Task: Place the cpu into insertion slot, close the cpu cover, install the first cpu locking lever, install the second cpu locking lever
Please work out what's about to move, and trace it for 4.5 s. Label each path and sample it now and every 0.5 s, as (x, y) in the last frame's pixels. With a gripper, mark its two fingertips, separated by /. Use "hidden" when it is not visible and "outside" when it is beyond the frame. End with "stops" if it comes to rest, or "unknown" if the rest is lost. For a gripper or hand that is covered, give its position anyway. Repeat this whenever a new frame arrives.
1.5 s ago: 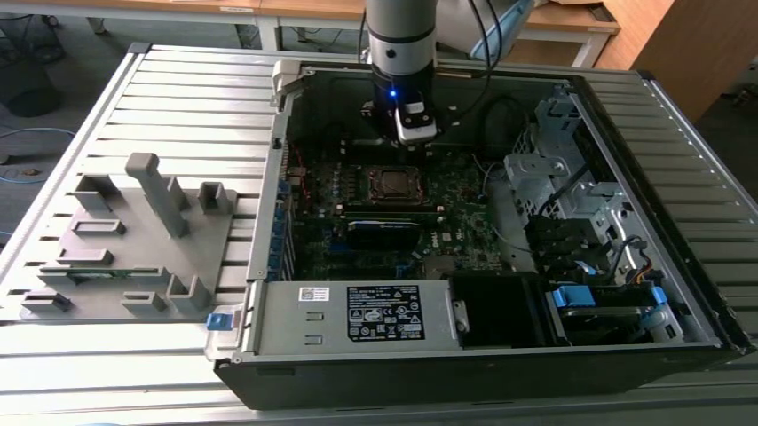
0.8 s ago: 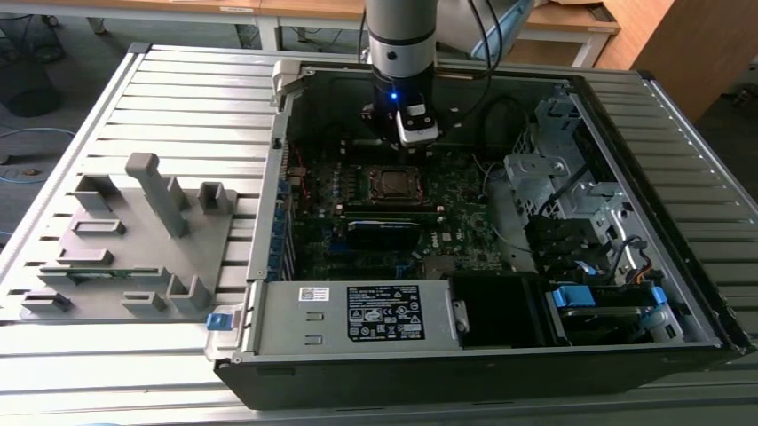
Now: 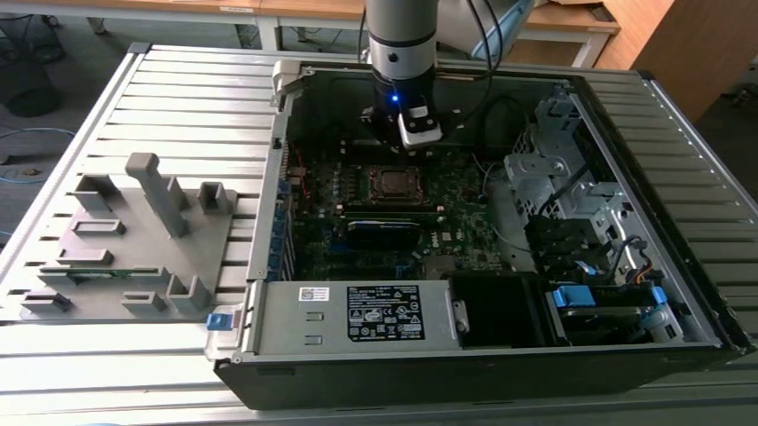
metal cpu locking lever: (409, 159) (408, 159) (407, 160) (406, 160) (404, 161) (401, 164) (398, 166) stops
gripper: (408, 162)/(408, 162) (408, 165)/(408, 165) (409, 168)/(408, 167) (409, 168)/(408, 168) (409, 168)/(408, 168) (402, 170)/(402, 169) (395, 171)/(395, 170) stops

